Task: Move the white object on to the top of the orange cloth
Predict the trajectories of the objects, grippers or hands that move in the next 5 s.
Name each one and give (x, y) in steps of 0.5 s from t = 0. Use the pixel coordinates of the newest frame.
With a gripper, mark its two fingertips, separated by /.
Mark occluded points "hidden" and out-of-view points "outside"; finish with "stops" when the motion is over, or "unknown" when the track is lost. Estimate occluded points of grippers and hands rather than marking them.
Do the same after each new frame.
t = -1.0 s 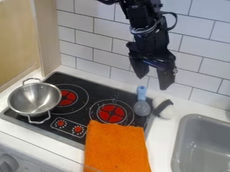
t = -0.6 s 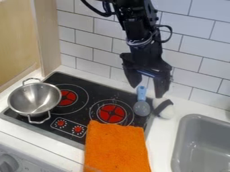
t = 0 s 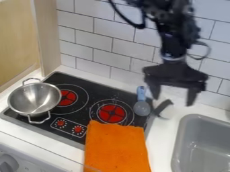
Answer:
white rice ball with black band: (164, 108) (164, 108) (164, 108) (164, 108) (165, 107) (169, 105) (169, 101) (163, 93) (151, 88) (133, 118) (125, 141)
black robot gripper: (156, 99)/(189, 106) (173, 109)/(205, 107) (166, 109)/(195, 103) (159, 112)/(187, 106) (158, 114)/(185, 109) (164, 113)/(180, 110) (165, 109)/(178, 106) (158, 102)/(168, 99) (147, 96)/(156, 93) (126, 123)/(136, 123) (119, 148)/(127, 146)

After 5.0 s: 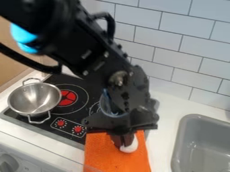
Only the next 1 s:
black robot gripper: (119, 148)/(127, 146) (114, 145)/(134, 144) (108, 143)/(140, 143)

